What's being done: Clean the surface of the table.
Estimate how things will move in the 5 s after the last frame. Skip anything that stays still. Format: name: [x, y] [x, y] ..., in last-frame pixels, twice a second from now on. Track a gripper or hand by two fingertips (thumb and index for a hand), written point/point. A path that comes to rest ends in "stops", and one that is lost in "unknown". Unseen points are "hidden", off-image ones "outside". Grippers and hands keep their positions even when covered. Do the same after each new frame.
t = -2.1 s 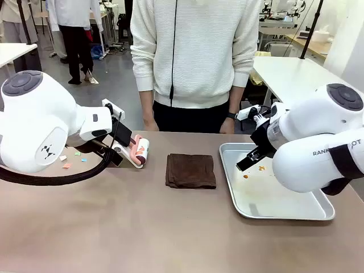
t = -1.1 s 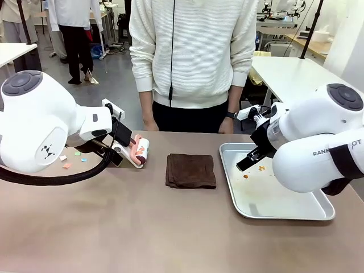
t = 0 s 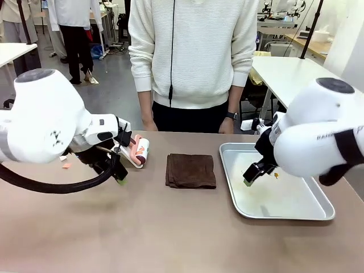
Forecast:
robot's left gripper: [124, 182]/[103, 172] [115, 164]/[97, 167] [12, 109]/[12, 128] outside outside outside outside [37, 94]/[32, 111] [82, 114]/[68, 122] [94, 123]/[78, 131] [94, 122]/[78, 131]
robot's right gripper: [265, 171]/[245, 181] [271, 176]/[252, 169] [328, 157]/[326, 132] outside outside outside outside [314, 135]/[304, 114] [246, 153]/[227, 138] [228, 173]/[206, 158] [230, 174]/[207, 160]

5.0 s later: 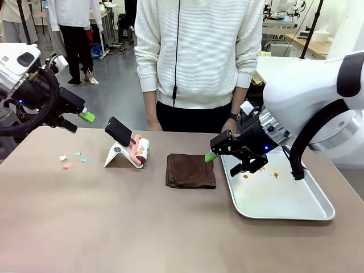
robot's left gripper: [94, 122]/[78, 131] [105, 117]/[88, 130] [115, 111]/[99, 126] [122, 120]/[105, 133] [122, 125]/[105, 137] [123, 125]/[105, 137] [124, 126]/[106, 138] [118, 133]/[118, 134] [122, 129]/[120, 130] stops
robot's right gripper: [230, 174]/[207, 160] [223, 172]/[200, 163] [213, 167]/[190, 159] [216, 169]/[192, 164] [211, 173]/[187, 169] [214, 172]/[190, 168] [215, 171]/[192, 168] [208, 172]/[197, 170] [205, 170]/[195, 169] [201, 169]/[199, 169] [201, 169]/[198, 168]

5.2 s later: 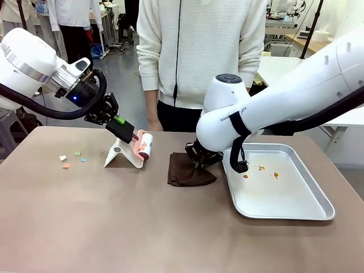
pink lint roller with black handle: [131, 138] [125, 130] [86, 138] [40, 151] [8, 147] [2, 128] stops
brown cloth: [191, 170] [187, 163] [208, 158] [276, 151] [330, 151] [350, 160] stops
hand on the left: [163, 135]/[158, 142] [163, 135]/[158, 142] [163, 135]/[158, 142] [163, 135]/[158, 142] [162, 135]/[158, 142] [162, 135]/[157, 142] [160, 133]/[155, 139] [152, 121]/[146, 125] [143, 108]/[137, 111] [124, 112]/[103, 116] [118, 113]/[93, 117]
robot's left gripper: [124, 123]/[120, 126] [114, 116]/[113, 118] [72, 121]/[71, 126] [10, 142]/[12, 146] outside outside outside stops
robot's right gripper: [199, 168]/[196, 167] [190, 154]/[188, 152] [212, 149]/[211, 145] [281, 137]/[281, 134] [354, 144]/[356, 140] [362, 155]/[363, 152] stops

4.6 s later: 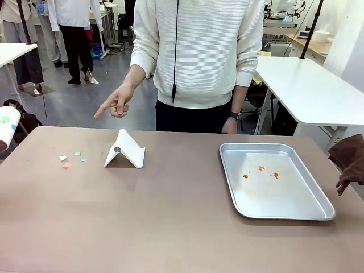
pink lint roller with black handle: [2, 127] [2, 127] [6, 134] [17, 139] [27, 145] [31, 152] [36, 155] [46, 153] [66, 147] [72, 144] [50, 142]
orange paper scrap: [67, 165] [67, 165] [67, 165] [67, 165] [67, 165] [67, 165] [67, 165] hidden [83, 151] hidden hidden
hand on the left: [120, 113]/[95, 118] [117, 113]/[93, 117] [117, 114]/[93, 119] [116, 115]/[92, 120] [114, 116]/[91, 121] [117, 117]/[96, 123] [130, 121]/[115, 128] [145, 131]/[139, 135] [136, 135]/[131, 141] [141, 135]/[137, 141] [150, 135]/[145, 141]
hand on the right: [222, 136]/[227, 143] [222, 136]/[227, 143] [221, 136]/[226, 143] [218, 136]/[224, 143] [215, 136]/[220, 143] [212, 136]/[217, 143] [208, 136]/[213, 143] [205, 137]/[210, 143] [210, 137]/[215, 144] [213, 137]/[217, 144] [218, 137]/[222, 144]
robot's left gripper: outside outside outside outside [3, 137]/[2, 142] [11, 145]/[9, 150] [17, 147]/[15, 151] [29, 144]/[26, 148] [51, 138]/[48, 142] [61, 134]/[57, 138] [35, 104]/[35, 109]

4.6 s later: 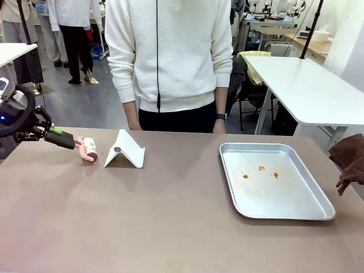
pink lint roller with black handle: [73, 144] [44, 142] [15, 140] [10, 144] stops
brown cloth: [349, 160] [349, 160] [349, 160] [349, 160] [350, 160] [350, 159] [350, 158] [304, 150] [288, 154] [285, 163] [279, 168]
hand on the left: [142, 135]/[138, 141] [152, 135]/[147, 142] [162, 135]/[157, 142] stops
hand on the right: [213, 137]/[218, 144] [219, 137]/[224, 144] [225, 138]/[229, 144] [227, 138]/[231, 144] [227, 137]/[231, 144] [227, 137]/[231, 144] [226, 136]/[231, 143] [227, 137]/[231, 144] [226, 138]/[231, 144] [225, 137]/[229, 144] [223, 137]/[228, 144]
robot's left gripper: [60, 133]/[57, 137] [24, 99]/[24, 104] outside outside outside stops
robot's right gripper: [362, 154]/[363, 151] [362, 154]/[363, 151] [362, 154]/[363, 151] [362, 154]/[363, 151] [362, 154]/[363, 151] [362, 154]/[363, 151] [359, 150]/[361, 147] [309, 142]/[309, 139] [290, 147]/[288, 146] [288, 160]/[286, 159] [275, 168]/[273, 167]

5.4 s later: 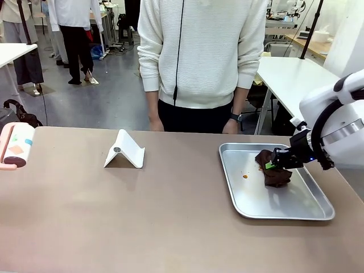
brown cloth: [274, 169] [253, 174] [248, 179] [253, 182] [265, 181] [276, 179] [278, 178] [274, 172] [296, 158] [348, 144] [343, 152]
hand on the left: [164, 135]/[159, 141] [163, 134]/[158, 140] [163, 134]/[158, 140] [164, 134]/[159, 140] [164, 134]/[160, 140] [164, 133]/[159, 139] [162, 132]/[157, 136] stops
hand on the right: [222, 137]/[227, 144] [222, 137]/[227, 144] [222, 137]/[227, 144] [223, 137]/[228, 144] [223, 137]/[228, 144] [222, 137]/[227, 143] [220, 135]/[225, 141] stops
robot's right gripper: [268, 168]/[266, 167] [244, 174]/[242, 173] [237, 181]/[235, 181] [246, 183]/[244, 183] [261, 181]/[259, 180] [273, 178]/[271, 177] [273, 177]/[271, 175] [268, 166]/[267, 164] [291, 148]/[292, 145] outside [357, 143]/[359, 140]

